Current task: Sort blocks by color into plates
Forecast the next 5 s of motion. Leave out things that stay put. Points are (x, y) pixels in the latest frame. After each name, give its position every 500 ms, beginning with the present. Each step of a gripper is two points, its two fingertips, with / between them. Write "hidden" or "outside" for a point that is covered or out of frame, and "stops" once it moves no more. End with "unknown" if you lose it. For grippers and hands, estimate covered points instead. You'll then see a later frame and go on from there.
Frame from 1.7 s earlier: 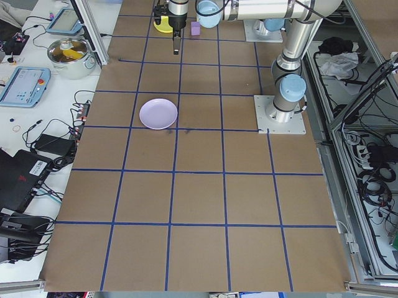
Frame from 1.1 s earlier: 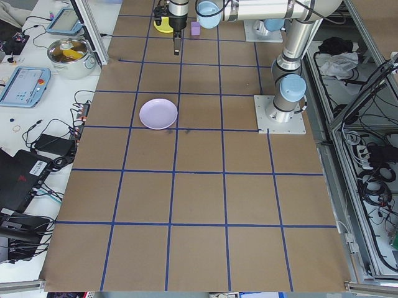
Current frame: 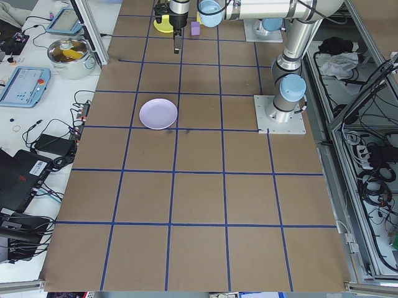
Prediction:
yellow block: (201, 18) (201, 18) (201, 17) (200, 15) (199, 13) hidden hidden hidden (166, 20) stops
right gripper: (202, 12)/(202, 7) (202, 17)/(202, 12) (202, 19)/(202, 14) (201, 17)/(201, 12) (198, 15)/(198, 10) (183, 10)/(183, 6) (178, 10)/(178, 5) (178, 11)/(178, 7) (179, 13)/(179, 9) (190, 21)/(189, 16) (195, 27)/(194, 22)

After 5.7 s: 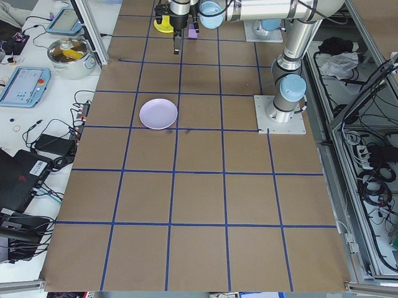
purple block: (193, 31) (195, 49) (196, 67) (197, 80) (197, 80) (197, 81) (197, 81) (197, 81) (197, 81) (194, 81) (184, 81)
left gripper: (177, 54)/(177, 49) (178, 56)/(179, 51) (180, 57)/(180, 52) (183, 60)/(183, 55) (188, 64)/(188, 59) (193, 68)/(192, 63) (195, 73)/(195, 68) (196, 79)/(196, 74) (196, 83)/(196, 77) (193, 86)/(193, 79) (183, 85)/(183, 79)
right gripper: (197, 33)/(196, 28) (199, 51)/(198, 46) (201, 70)/(200, 64) (203, 77)/(202, 71) (205, 61)/(204, 55) (206, 45)/(206, 39) outside outside outside outside outside

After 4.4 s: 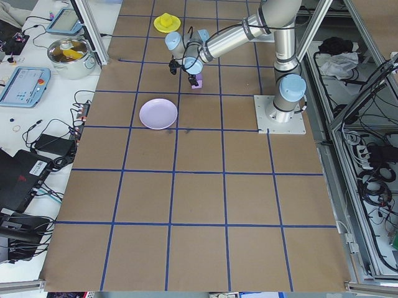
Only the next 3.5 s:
purple block: (197, 81) (186, 81) (175, 81) (166, 87) (160, 104) (156, 112) stops
left gripper: (195, 86)/(195, 79) (185, 85)/(185, 79) (174, 85)/(175, 79) (165, 90)/(166, 84) (158, 107)/(159, 101) (156, 109)/(157, 103) (159, 93)/(160, 87) (166, 68)/(166, 63)

